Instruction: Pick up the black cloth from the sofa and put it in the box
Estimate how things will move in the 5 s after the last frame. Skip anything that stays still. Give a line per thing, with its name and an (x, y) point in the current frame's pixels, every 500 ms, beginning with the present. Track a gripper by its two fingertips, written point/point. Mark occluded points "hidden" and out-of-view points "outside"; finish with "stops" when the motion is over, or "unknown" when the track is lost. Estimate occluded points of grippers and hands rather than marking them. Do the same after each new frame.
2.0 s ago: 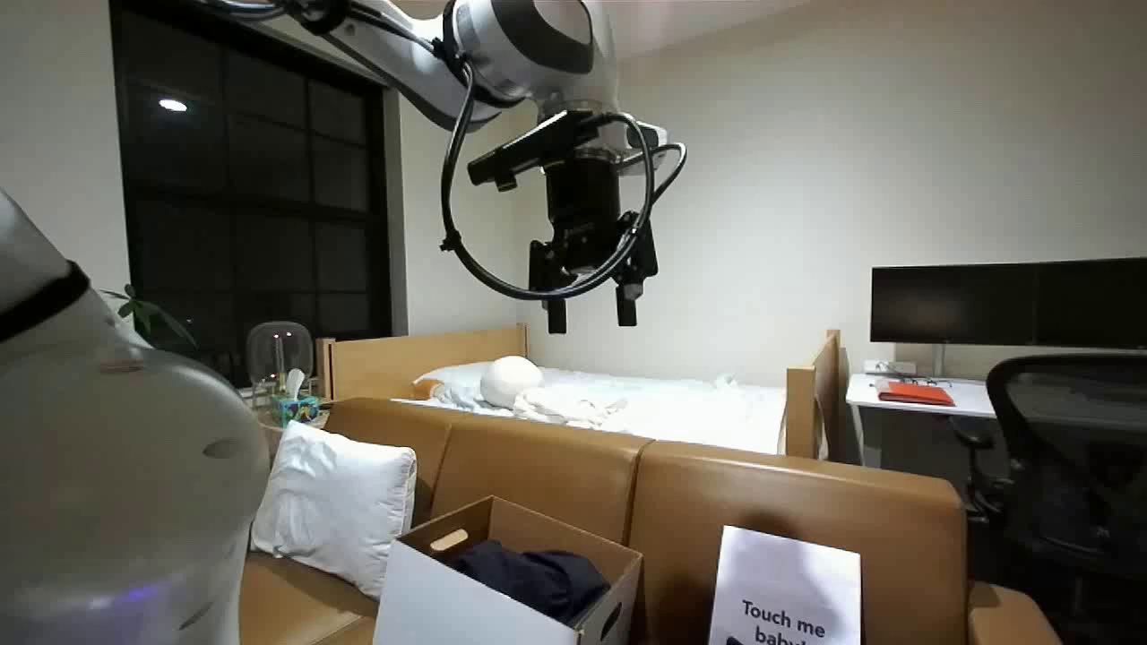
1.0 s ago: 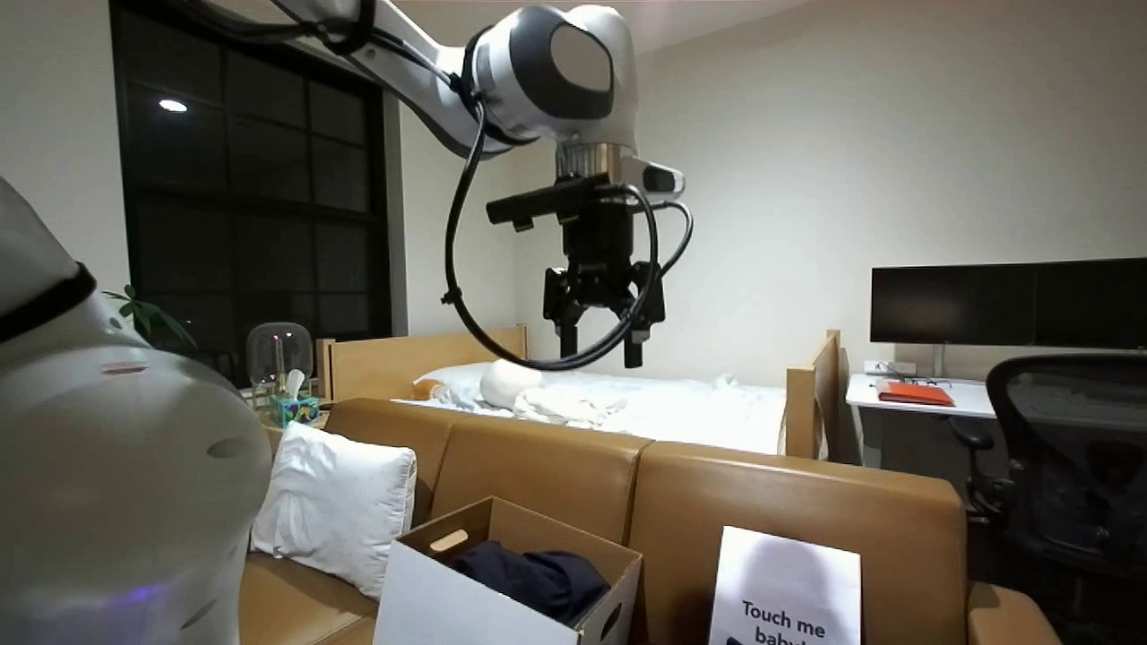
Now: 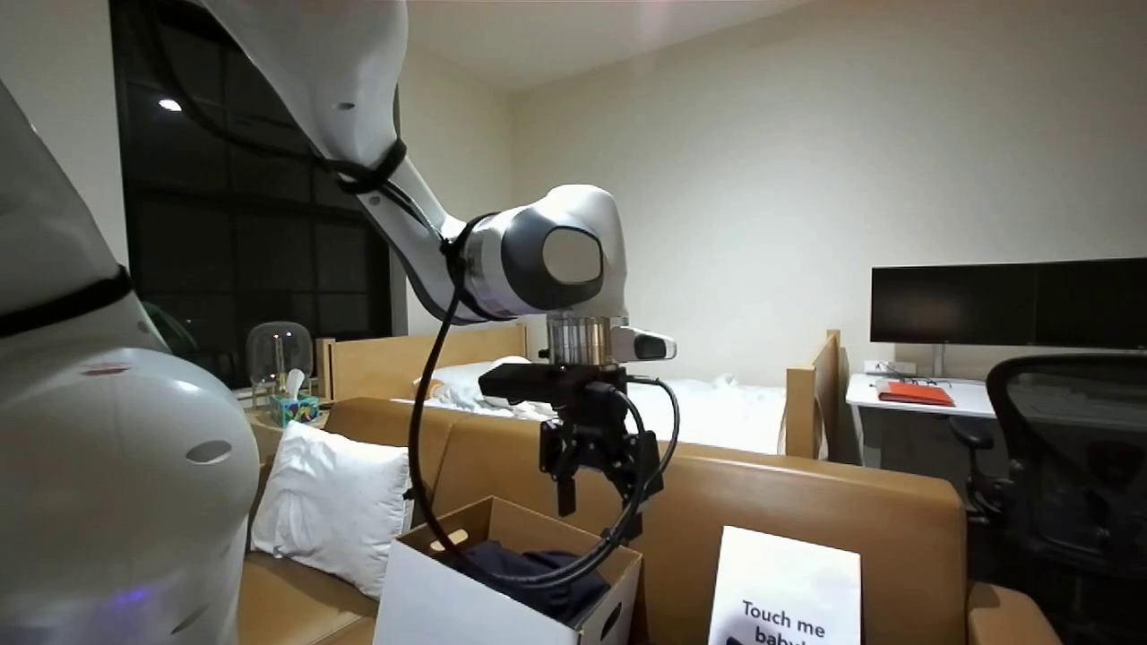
gripper: (632, 535)/(571, 515) (638, 434)/(588, 423) (688, 468)/(637, 462) (748, 542)/(693, 537) (760, 612)/(702, 611) outside outside outside outside outside outside

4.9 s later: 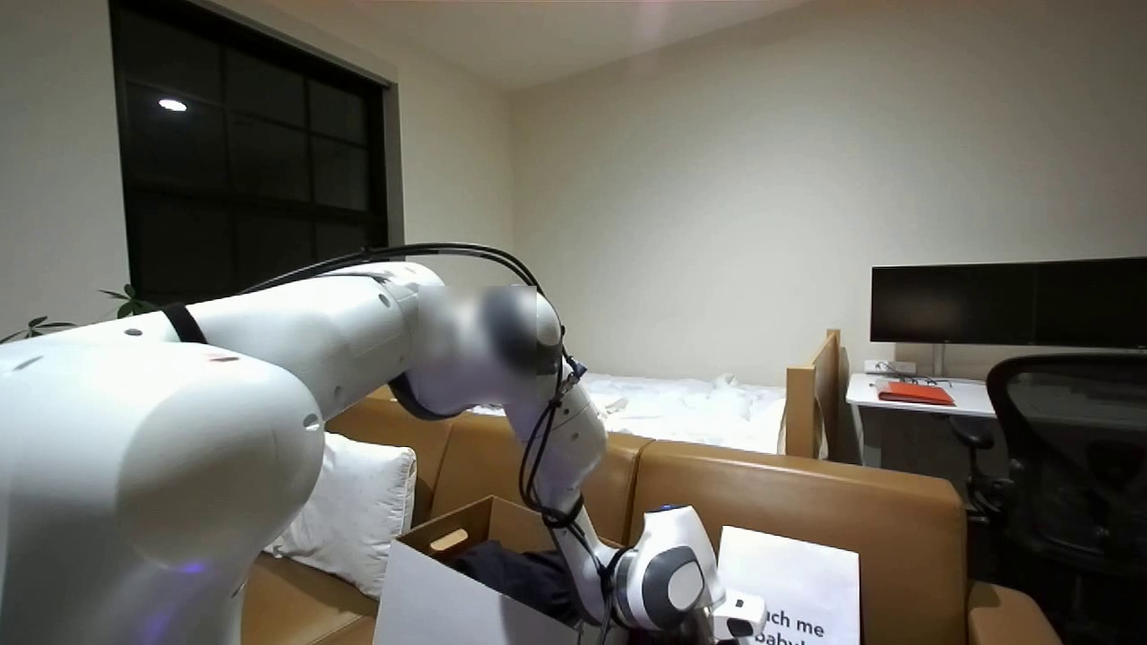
black cloth: hidden (737, 621) (746, 571) (748, 528) (739, 498) (720, 452) (686, 385) (618, 317) (591, 281) (574, 281) (567, 324)
white paper sign with text: (787, 597) (787, 597) hidden hidden hidden (761, 598) (754, 597) stops
gripper: outside (726, 643)/(725, 642) (716, 487)/(716, 487) (734, 354)/(734, 354) (741, 329)/(741, 329) (691, 249)/(691, 249) (653, 179)/(653, 179) (610, 95)/(610, 95) (577, 17)/(577, 17) outside (562, 111)/(562, 111)

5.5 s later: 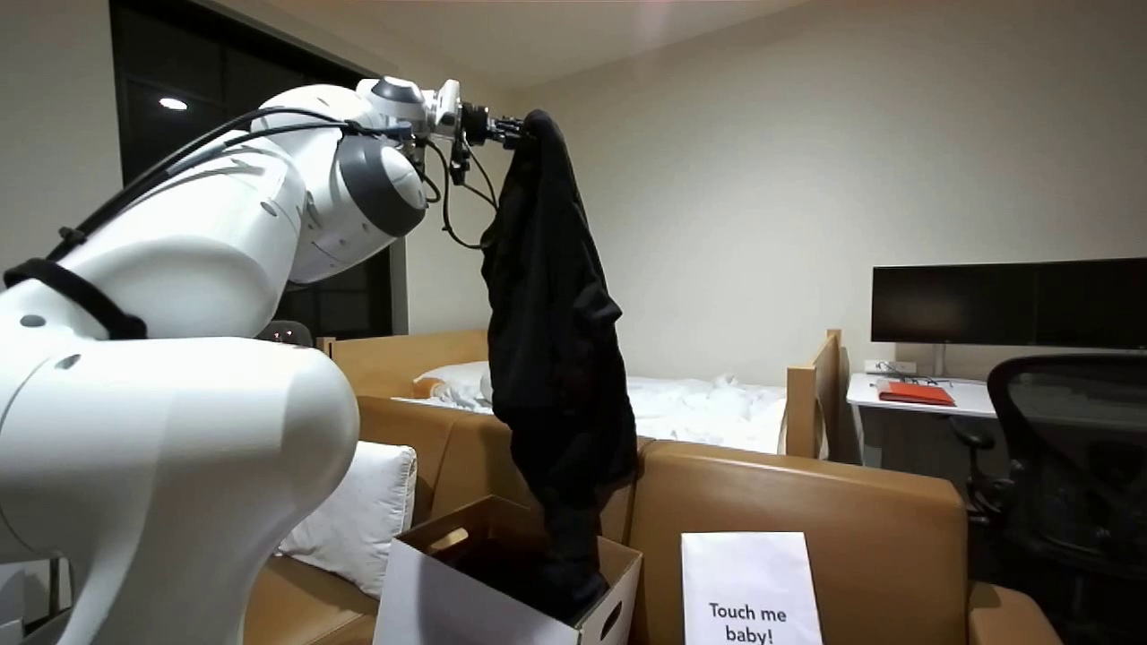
black cloth: (561, 364) (564, 373) (561, 416) (548, 454) (535, 486) (526, 501) (519, 517) (526, 533) (528, 545) stops
gripper: (548, 139)/(548, 139) (556, 100)/(556, 100) (555, 211)/(555, 211) (541, 273)/(541, 273) (528, 328)/(528, 328) (525, 343)/(525, 343) (490, 397)/(490, 397) (534, 443)/(534, 443) (543, 496)/(544, 496) (457, 504)/(458, 504) (502, 506)/(502, 506)

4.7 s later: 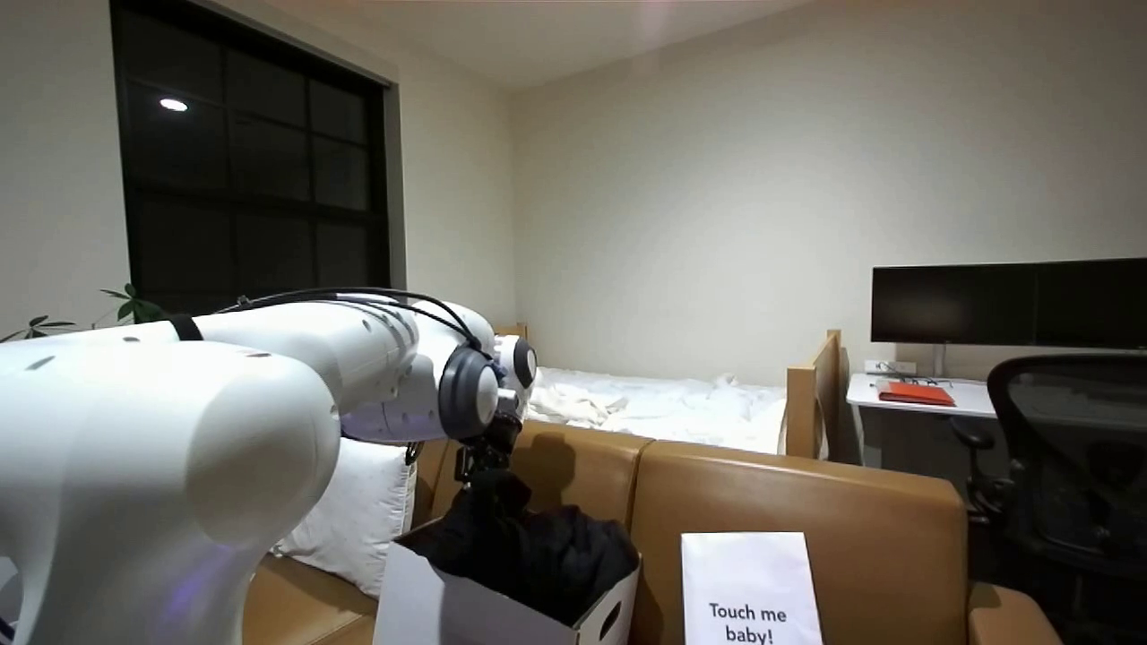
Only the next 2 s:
gripper: (475, 509)/(475, 509) (503, 502)/(507, 503) (511, 443)/(533, 446) (551, 330)/(580, 327) (594, 294)/(619, 285)

